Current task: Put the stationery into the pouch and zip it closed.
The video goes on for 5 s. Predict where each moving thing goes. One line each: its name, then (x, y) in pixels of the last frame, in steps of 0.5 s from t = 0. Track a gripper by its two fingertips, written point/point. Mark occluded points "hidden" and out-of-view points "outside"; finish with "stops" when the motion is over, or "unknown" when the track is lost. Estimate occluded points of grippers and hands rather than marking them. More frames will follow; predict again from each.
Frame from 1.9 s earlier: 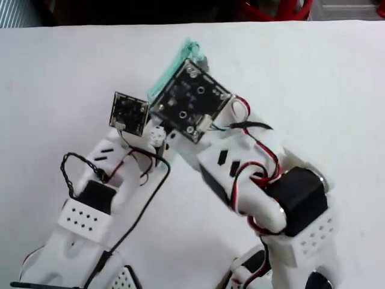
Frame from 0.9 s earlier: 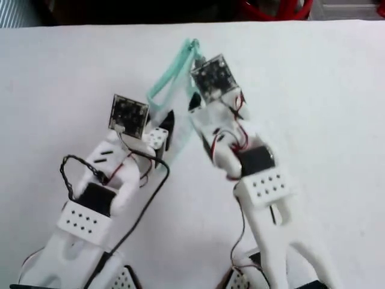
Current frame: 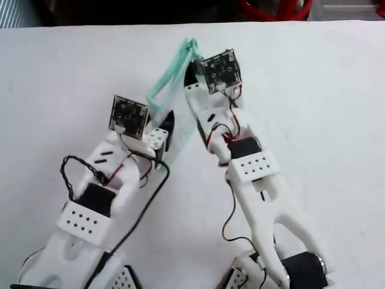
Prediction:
translucent pouch with teal trim: (172, 104) (169, 102) (167, 101) (168, 101) (173, 104) (175, 106) (169, 105) (175, 113) (176, 113) stops
left gripper: (173, 110)/(168, 108) (171, 109)/(166, 108) (170, 109)/(165, 107) (171, 109)/(166, 108) (175, 112)/(170, 110) (175, 113)/(170, 111) (167, 113)/(162, 109) (174, 118)/(170, 114) (176, 119)/(172, 116) stops
right gripper: (191, 61)/(229, 51) (186, 64)/(223, 51) (183, 64)/(204, 56) (183, 58)/(197, 53) (189, 41)/(213, 31) (206, 59)/(230, 50) (230, 97)/(260, 85) (215, 111)/(245, 100) (208, 95)/(236, 86) (206, 83)/(228, 78) (213, 78)/(223, 76)

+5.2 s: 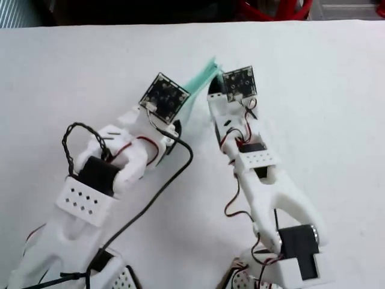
translucent pouch with teal trim: (180, 114) (181, 112) (185, 107) (188, 105) (188, 105) (185, 102) (182, 99) (180, 98) (180, 98) (180, 98) (177, 96)
left gripper: (179, 119)/(175, 116) (182, 116)/(178, 113) (186, 113)/(182, 110) (182, 111)/(178, 108) (181, 110)/(177, 108) stops
right gripper: (216, 76)/(224, 74) (230, 62)/(239, 58) (204, 70)/(211, 66) (175, 100)/(180, 95) (163, 120)/(167, 114) (160, 155)/(163, 149) (196, 170)/(211, 155) (260, 161)/(294, 129) (223, 91)/(260, 81) (188, 81)/(223, 68) (194, 71)/(225, 61)

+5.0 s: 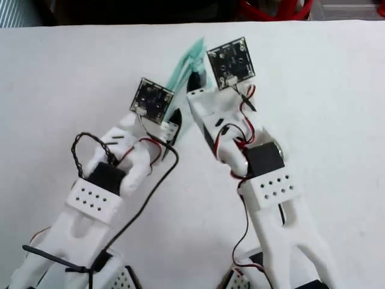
translucent pouch with teal trim: (177, 96) (175, 95) (174, 95) (177, 96) (182, 98) (181, 98) (181, 98) (181, 98) (181, 98) (181, 99) (184, 100)
left gripper: (179, 108)/(174, 106) (178, 108)/(174, 106) (177, 108)/(173, 106) (179, 109)/(175, 107) (182, 110)/(177, 108) (181, 109)/(176, 107) (180, 109)/(176, 107) (180, 109)/(176, 107) (180, 109)/(176, 107) (182, 110)/(177, 108) (186, 112)/(181, 110)
right gripper: (194, 71)/(225, 61) (183, 85)/(213, 64) (178, 89)/(198, 65) (182, 95)/(197, 73) (169, 137)/(174, 128) (190, 109)/(219, 88) (196, 88)/(227, 72) (186, 79)/(219, 68) (186, 72)/(213, 66) (188, 75)/(201, 71) (194, 81)/(200, 78)

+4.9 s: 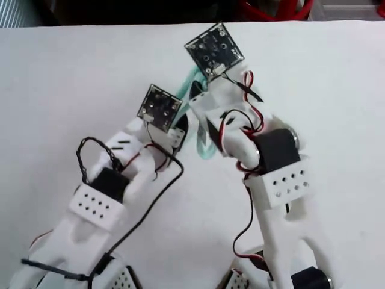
translucent pouch with teal trim: (185, 101) (183, 100) (184, 102) (184, 103) (187, 105) (185, 106) (170, 102) (160, 103) (170, 124) (176, 140) (181, 155)
left gripper: (186, 113)/(181, 110) (184, 110)/(179, 108) (181, 111)/(176, 109) (177, 114)/(172, 111) (180, 118)/(176, 115) (180, 121)/(175, 118) (166, 119)/(160, 117) (158, 127)/(148, 117) (178, 174)/(150, 127) (179, 192)/(149, 137) (176, 203)/(147, 147)
right gripper: (194, 81)/(200, 78) (191, 83)/(197, 80) (176, 103)/(181, 99) (163, 125)/(168, 120) (160, 152)/(164, 147) (165, 169)/(173, 156) (168, 165)/(184, 135) (178, 160)/(202, 116) (217, 154)/(242, 105) (217, 164)/(236, 118) (208, 177)/(218, 138)

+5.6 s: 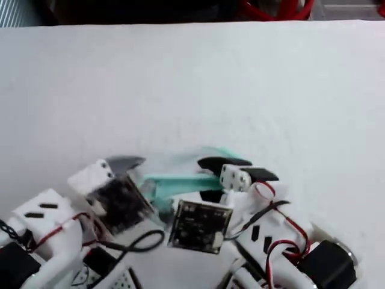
translucent pouch with teal trim: (188, 173) (200, 134) (196, 134) (199, 144) (198, 145) (199, 146) (197, 149) (194, 148) (188, 144) (193, 137) (194, 97)
left gripper: (173, 216)/(146, 159) (159, 148)/(116, 123) (171, 151)/(135, 124) (167, 123)/(131, 109) (173, 125)/(147, 112) (158, 110)/(148, 106) (139, 94)/(128, 91) (132, 90)/(123, 87) (116, 92)/(105, 84) (132, 97)/(89, 90) (118, 95)/(60, 91)
right gripper: (196, 193)/(197, 162) (203, 134)/(208, 128) (199, 131)/(204, 125) (202, 141)/(207, 135) (200, 143)/(205, 137) (201, 143)/(206, 138) (199, 150)/(203, 144) (199, 155)/(203, 148) (192, 151)/(197, 144) (200, 139)/(204, 134) (196, 105)/(202, 100)

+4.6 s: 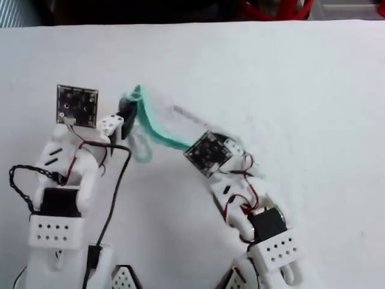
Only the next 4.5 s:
translucent pouch with teal trim: (194, 136) (194, 87) (186, 75) (184, 125) (183, 124) (186, 144) (186, 163) (181, 147) (177, 118) (177, 118)
left gripper: (135, 98)/(86, 92) (114, 95)/(53, 90) (94, 114)/(40, 111) (100, 126)/(51, 120) (109, 130)/(60, 124) (112, 131)/(64, 125) (116, 139)/(70, 130) (107, 149)/(64, 141) (101, 148)/(57, 140) (107, 130)/(61, 123)
right gripper: (201, 137)/(206, 132) (195, 98)/(202, 92) (191, 84)/(196, 78) (180, 127)/(182, 121) (180, 128)/(182, 122) (182, 144)/(184, 138) (187, 160)/(190, 149) (191, 140)/(197, 126) (187, 110)/(199, 92) (195, 93)/(211, 76)

